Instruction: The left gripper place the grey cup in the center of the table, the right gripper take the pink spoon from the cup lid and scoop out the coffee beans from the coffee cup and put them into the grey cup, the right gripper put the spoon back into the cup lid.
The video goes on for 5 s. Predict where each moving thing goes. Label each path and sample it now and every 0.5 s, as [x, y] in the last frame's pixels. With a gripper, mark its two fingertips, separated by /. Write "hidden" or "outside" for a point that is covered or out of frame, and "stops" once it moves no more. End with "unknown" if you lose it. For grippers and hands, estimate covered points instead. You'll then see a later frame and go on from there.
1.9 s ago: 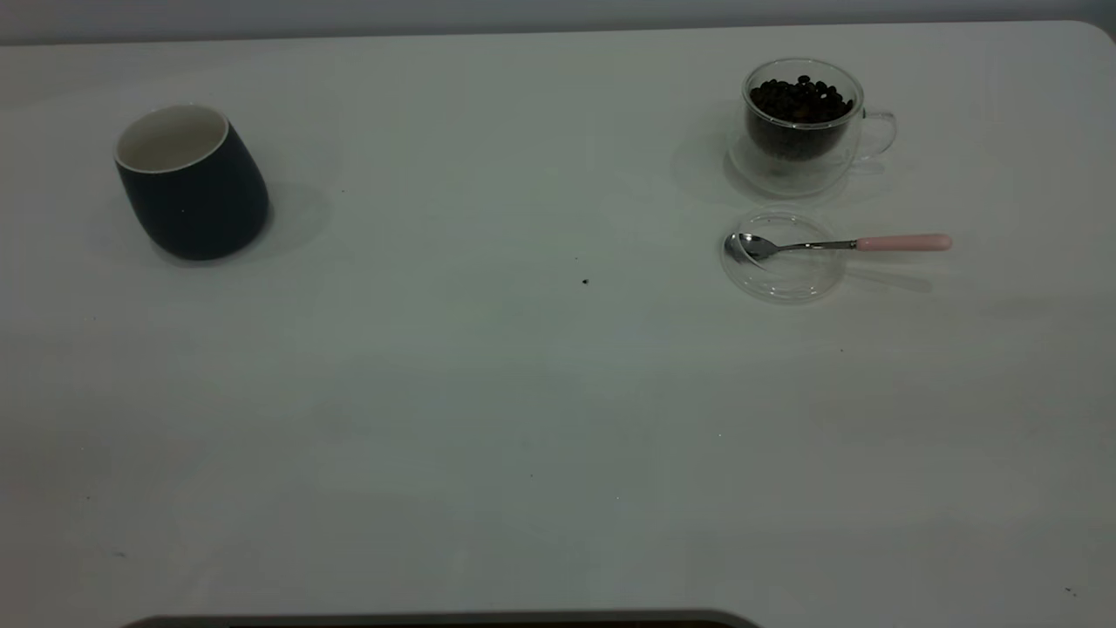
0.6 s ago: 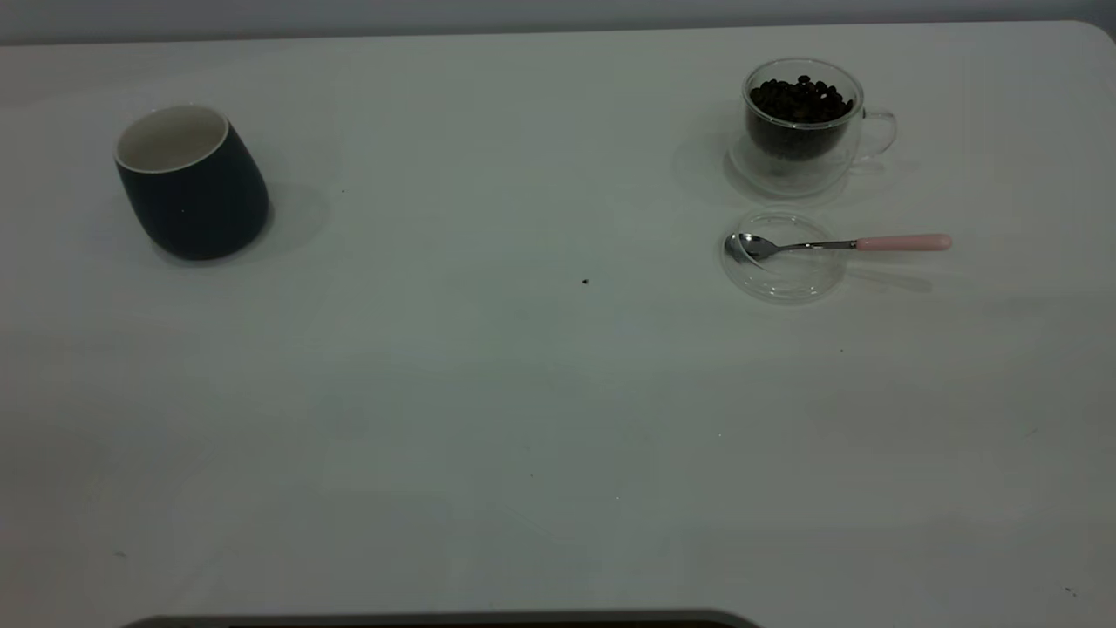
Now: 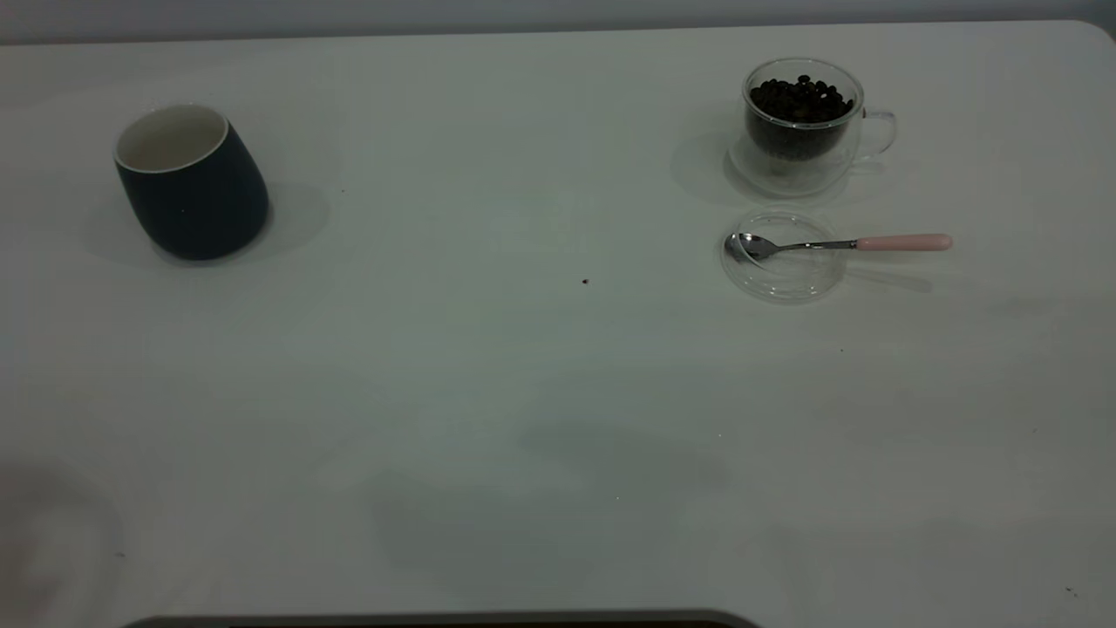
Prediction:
dark grey cup: [194, 181] [194, 181] [194, 181] [194, 181] [202, 174] [337, 170] [556, 188] [568, 191] stops
robot's left gripper: outside outside outside/[31, 58] [79, 110]/[85, 164] [108, 135]/[107, 191] [265, 134]/[263, 191] [492, 133]/[485, 198] outside/[415, 41] outside outside outside

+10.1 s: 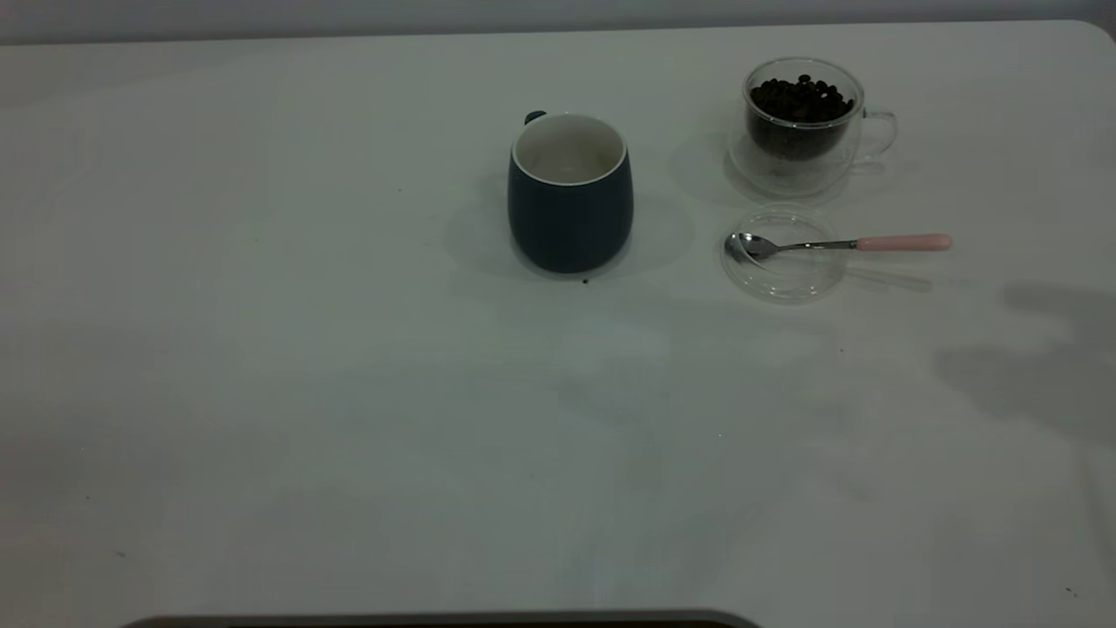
pink-handled spoon: [837, 244] [837, 244] [837, 244] [837, 244] [837, 244] [833, 242] [837, 222] [864, 179] [899, 117] [936, 48] [892, 70]
robot's right gripper: outside [1016, 108]/[1060, 179] [974, 205]/[1013, 266] [951, 219]/[983, 276] [900, 213]/[928, 268] [868, 217]/[896, 266] [876, 227]/[881, 237] [920, 195]/[925, 205] [971, 55]/[977, 65] [993, 34]/[1002, 41] [936, 58]/[945, 63]

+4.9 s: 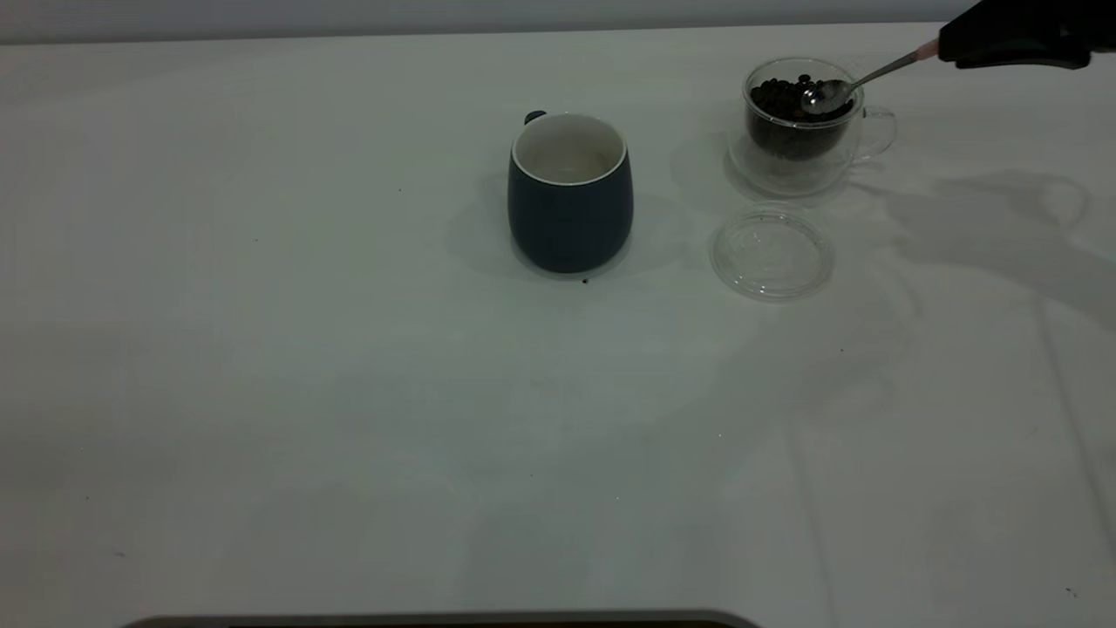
pink-handled spoon: [896, 65] [878, 86] [870, 103] [885, 88] [901, 74] [898, 74] [827, 87] [755, 101] [713, 114] [675, 123] [771, 23]
robot's right gripper: [946, 50]/[956, 55] [922, 75]/[930, 82] [921, 94]/[926, 104] [936, 92]/[938, 104] [956, 67]/[956, 80] [964, 72]/[964, 84] [882, 85]/[883, 97] [773, 98]/[775, 110] [724, 113]/[727, 122] [731, 126]/[735, 128] [850, 25]/[852, 34]

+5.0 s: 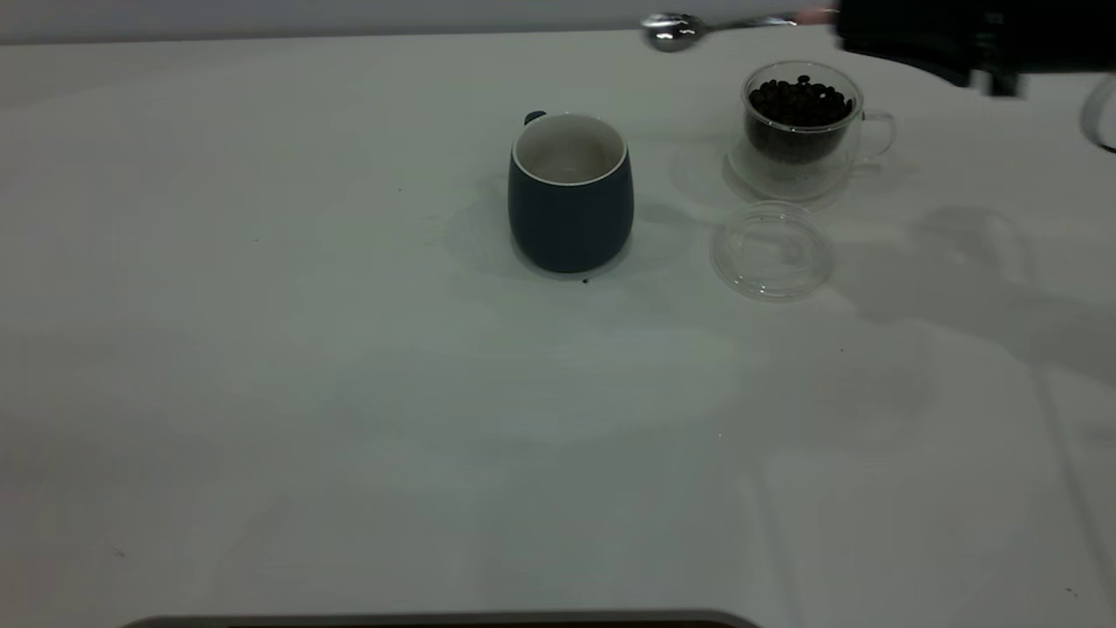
pink-handled spoon: [771, 23] [888, 155] [874, 217] [854, 231] [837, 226] [831, 235] [827, 248] stops
robot's right gripper: [850, 25]/[852, 34] [965, 163]/[967, 176] [933, 225]/[936, 237] [909, 228]/[912, 239] [884, 220]/[888, 231] [874, 204]/[894, 255] [908, 225]/[934, 284] [1082, 97]/outside outside outside outside

